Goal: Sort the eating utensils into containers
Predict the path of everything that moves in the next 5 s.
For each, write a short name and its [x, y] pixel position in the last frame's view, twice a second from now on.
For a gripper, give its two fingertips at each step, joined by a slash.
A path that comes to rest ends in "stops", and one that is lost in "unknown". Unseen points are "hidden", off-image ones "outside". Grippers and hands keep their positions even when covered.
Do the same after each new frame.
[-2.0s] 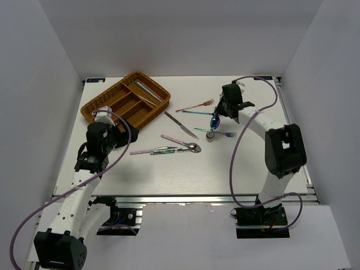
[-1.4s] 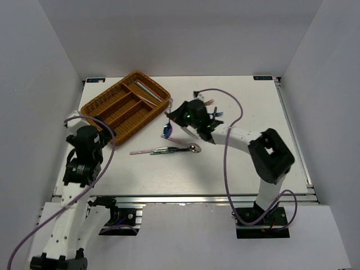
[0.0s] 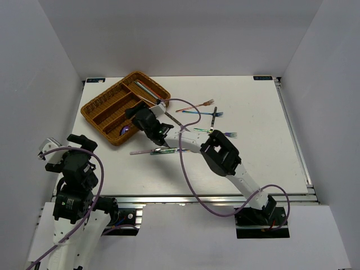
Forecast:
dark-handled silver spoon: [212, 124] [212, 124] [212, 124] [212, 124] [213, 126] [213, 124] [211, 113] [178, 111] [141, 119] [125, 119] [126, 122]
iridescent green and purple fork: [216, 132] [216, 132] [216, 132] [216, 132] [216, 133] [223, 135] [236, 136] [236, 136] hidden [236, 136] [236, 136]
robot's left gripper: [67, 152]/[81, 135] [70, 150]/[85, 134] [73, 148]/[89, 133] [76, 146]/[92, 131] [76, 146]/[93, 132] [77, 146]/[93, 131] [77, 145]/[94, 131] [77, 145]/[94, 131] [55, 164]/[66, 143] [56, 164]/[67, 144] [59, 161]/[71, 141]
robot's right gripper: [127, 109]/[135, 117] [176, 90]/[185, 96] [203, 110]/[213, 113] [212, 117]/[217, 118] [214, 118]/[216, 118] [217, 113]/[218, 113] [213, 101]/[214, 101] [189, 96]/[190, 97] [137, 109]/[138, 110] [130, 110]/[131, 111] [126, 104]/[137, 112]

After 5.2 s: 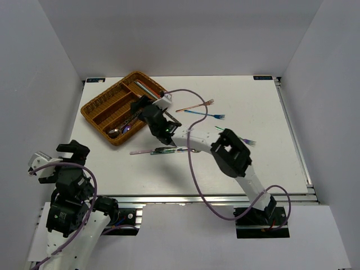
pink-handled spoon: [182, 144] [182, 144] [182, 144] [183, 143] [166, 122] [148, 109] [138, 115] [131, 118] stops
robot's left gripper: [60, 159]/[72, 140] [74, 149]/[90, 134] [78, 145]/[95, 131] [79, 144]/[96, 131] [79, 144]/[96, 131] [75, 147]/[91, 132] [74, 147]/[90, 132] [75, 146]/[91, 132] [98, 131]/[116, 120] [164, 116]/[179, 109] [166, 123]/[178, 117]
robot's right gripper: [133, 103]/[146, 109] [160, 115]/[172, 106] [174, 142]/[179, 132] [175, 140]/[176, 139] [167, 125]/[168, 123] [153, 100]/[154, 101] [138, 108]/[138, 109] [132, 105]/[140, 114] [181, 81]/[195, 88] [238, 133]/[254, 140] [231, 142]/[248, 146]

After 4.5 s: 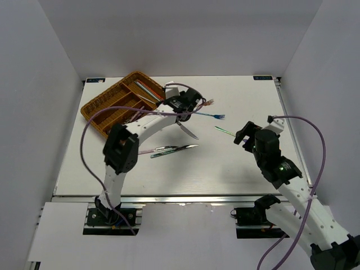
dark-handled knife: [182, 125] [182, 125] [180, 127] [187, 133] [171, 117] hidden hidden hidden [120, 114] hidden [120, 114]
robot's left gripper: [164, 116]/[179, 109] [166, 123]/[178, 117] [169, 120]/[173, 118] [179, 123]/[180, 122] [182, 96]/[185, 95] [129, 82]/[130, 83] [129, 93]/[130, 95] [119, 96]/[129, 103] [107, 73]/[125, 76] [145, 115]/[164, 111] [170, 140]/[183, 149]
robot's right gripper: [238, 133]/[254, 140] [231, 142]/[248, 146] [231, 141]/[247, 145] [233, 139]/[250, 143] [234, 139]/[251, 143] [234, 139]/[251, 143] [233, 139]/[249, 143] [232, 139]/[249, 142] [230, 138]/[246, 141] [225, 142]/[242, 144] [225, 144]/[242, 145]

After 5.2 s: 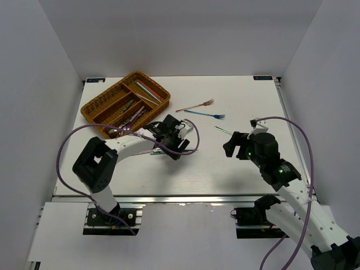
green-handled knife: [174, 152] [174, 152] [175, 152] [177, 154] [181, 157] [181, 146] hidden hidden hidden hidden [119, 109]
robot's left gripper: [169, 149]/[179, 157] [168, 150]/[176, 157] [168, 150]/[174, 155] [177, 154]/[181, 158] [182, 157]/[183, 158] [178, 137]/[179, 138] [128, 101]/[129, 101] [119, 103]/[120, 104] [111, 97]/[122, 105] [141, 103]/[155, 114] [145, 141]/[156, 152]
robot's right gripper: [224, 145]/[241, 145] [224, 145]/[241, 145] [223, 145]/[239, 145] [224, 145]/[240, 145] [230, 142]/[246, 142] [236, 136]/[253, 137] [231, 139]/[247, 138] [228, 142]/[244, 140] [228, 142]/[244, 140] [227, 143]/[242, 140] [226, 144]/[241, 141]

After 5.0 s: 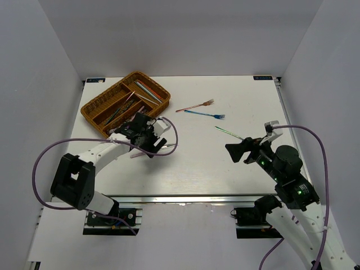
pink-handled knife: [154, 150] [154, 150] [151, 137] hidden hidden hidden hidden hidden [119, 115] stops
robot's left gripper: [145, 141]/[156, 152] [151, 148]/[154, 151] [156, 152]/[156, 152] [144, 100]/[144, 100] [125, 95]/[125, 95] [121, 109]/[121, 109] [118, 108]/[118, 108] [115, 102]/[122, 107] [125, 103]/[127, 104] [124, 106]/[124, 106] [118, 103]/[125, 107]

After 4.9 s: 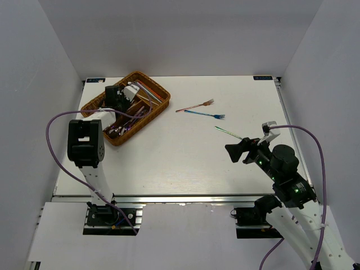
iridescent green and purple fork: [236, 136] [236, 136] [236, 136] [236, 137] [228, 139] [195, 140] [161, 146] [154, 146] hidden hidden hidden
robot's left gripper: [119, 103]/[124, 107] [110, 77]/[127, 78] [106, 128]/[123, 120] [116, 133]/[133, 128] [118, 133]/[135, 128] [146, 117]/[157, 114] [148, 124]/[158, 121] [153, 124]/[155, 124] [138, 110]/[138, 109] [120, 85]/[120, 85] [107, 69]/[107, 69]
robot's right gripper: [226, 145]/[241, 142] [225, 135]/[242, 139] [235, 120]/[244, 131] [237, 132]/[240, 141] [241, 143]/[241, 143] [194, 138]/[194, 138] [160, 139]/[160, 139] [150, 137]/[150, 137] [168, 137]/[182, 134] [201, 145]/[215, 142] [198, 151]/[211, 147]

